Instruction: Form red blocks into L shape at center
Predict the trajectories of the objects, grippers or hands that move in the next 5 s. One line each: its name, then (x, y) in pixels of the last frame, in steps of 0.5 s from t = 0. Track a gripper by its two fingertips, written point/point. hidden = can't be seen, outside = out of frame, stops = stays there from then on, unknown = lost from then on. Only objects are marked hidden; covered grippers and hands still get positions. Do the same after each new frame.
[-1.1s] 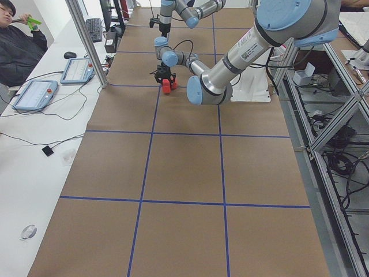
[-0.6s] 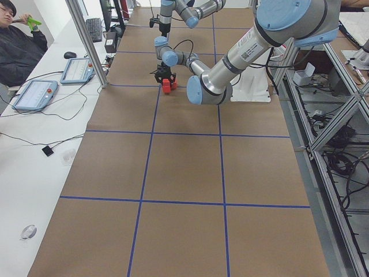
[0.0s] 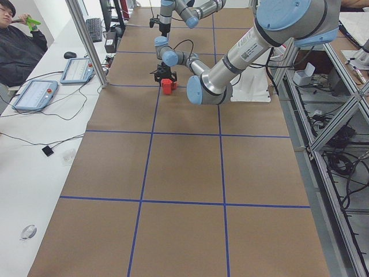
robot's left gripper: (172, 87)/(162, 87) (173, 86)/(161, 86) (173, 87)/(161, 87) (174, 92)/(161, 92) (164, 107)/(153, 103) (147, 119)/(144, 110) (134, 144)/(137, 131) (129, 175)/(138, 159) (138, 197)/(150, 180) (144, 201)/(153, 182) (158, 201)/(165, 181)
robot's right gripper: (162, 50)/(164, 45) (162, 50)/(164, 45) (162, 50)/(163, 44) (160, 48)/(162, 42) (158, 39)/(159, 33) (159, 22)/(159, 17) (165, 7)/(164, 3) (169, 2)/outside (172, 1)/outside (178, 1)/outside (185, 5)/(186, 1)

